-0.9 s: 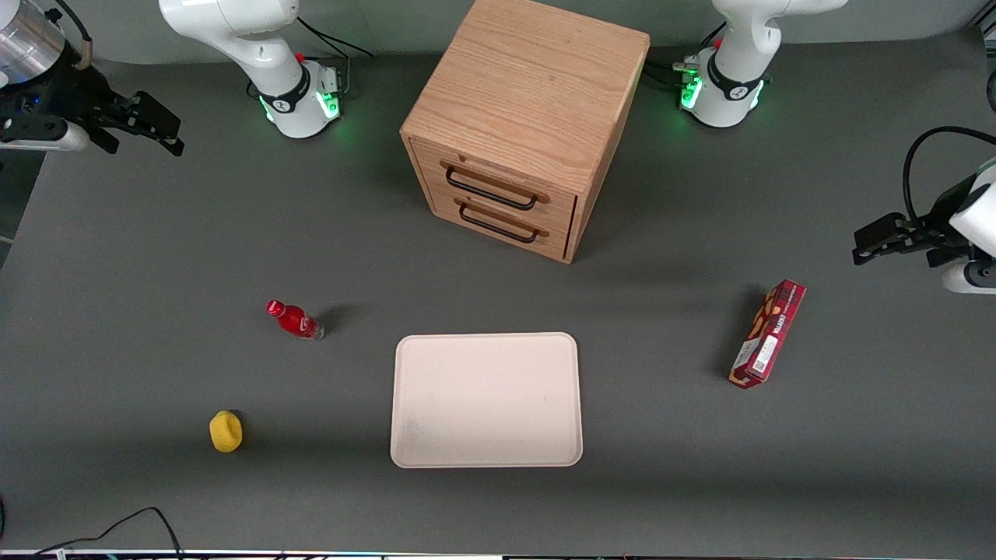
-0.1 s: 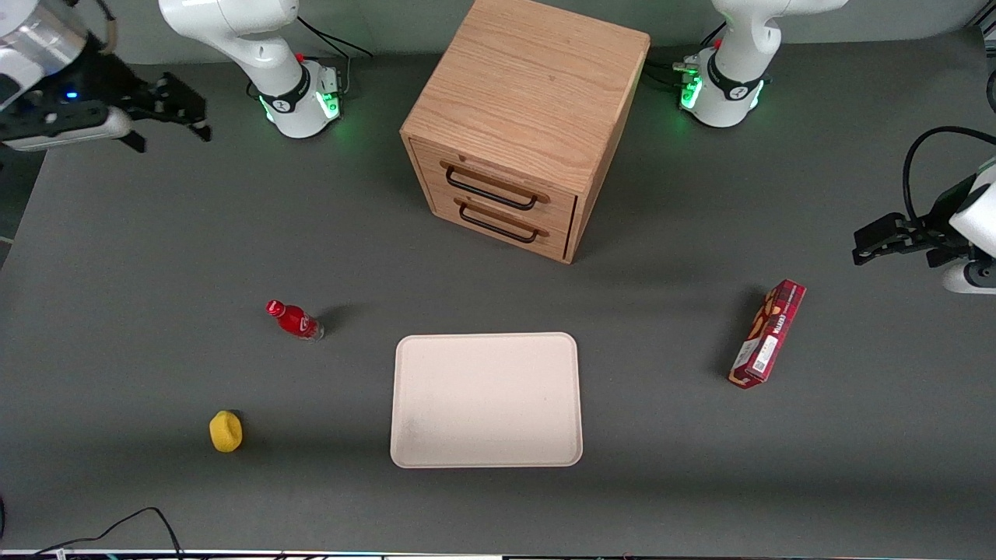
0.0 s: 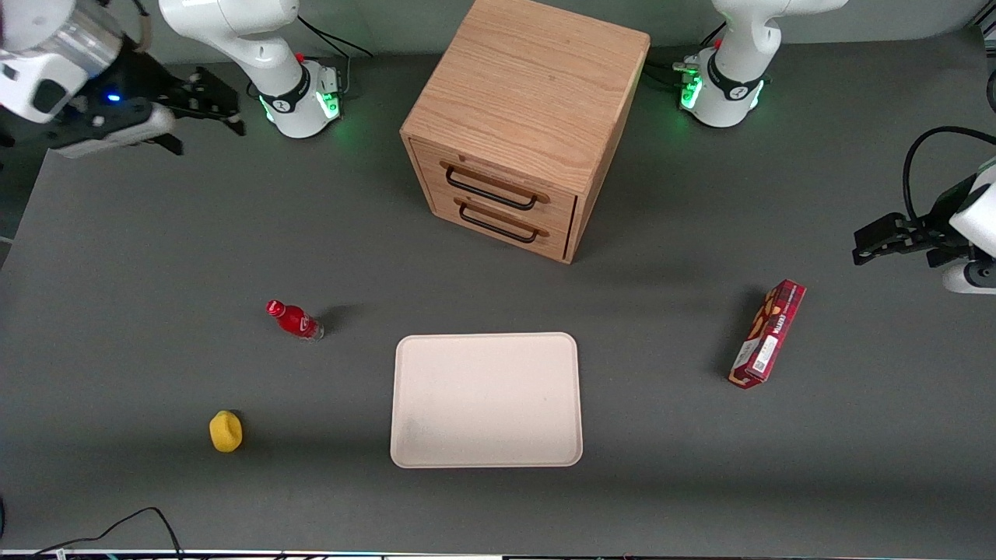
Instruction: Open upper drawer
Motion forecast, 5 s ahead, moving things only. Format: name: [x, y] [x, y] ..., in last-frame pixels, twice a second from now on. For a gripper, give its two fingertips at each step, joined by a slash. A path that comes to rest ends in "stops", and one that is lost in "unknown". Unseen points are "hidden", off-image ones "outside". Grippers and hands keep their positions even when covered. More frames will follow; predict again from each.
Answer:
wooden drawer with black handle: [493, 184] [493, 184] [493, 184] [493, 184] [493, 184] [491, 190] [487, 204] [481, 216] [475, 227] [470, 235] [468, 240]
gripper: [190, 150]/[246, 132] [341, 191]/[380, 147] [439, 227]/[464, 182] [465, 232]/[488, 188] [473, 230]/[495, 188] [473, 240]/[495, 198] [455, 281]/[479, 240] [440, 303]/[466, 262] [429, 326]/[457, 286] [416, 345]/[445, 306] [400, 361]/[430, 321]

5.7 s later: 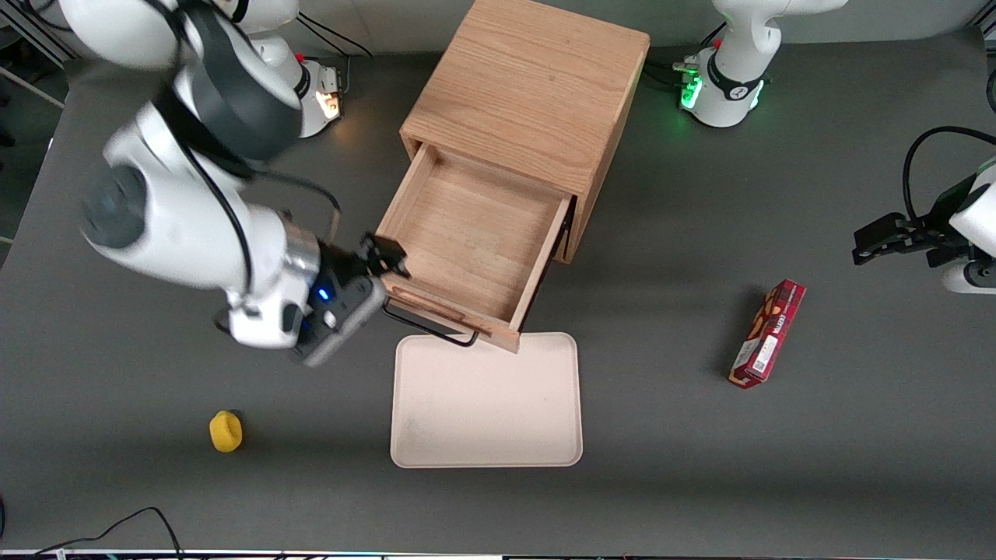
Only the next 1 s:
gripper: [361, 316]/[405, 274] [143, 210]/[208, 196] [81, 136]/[142, 134]

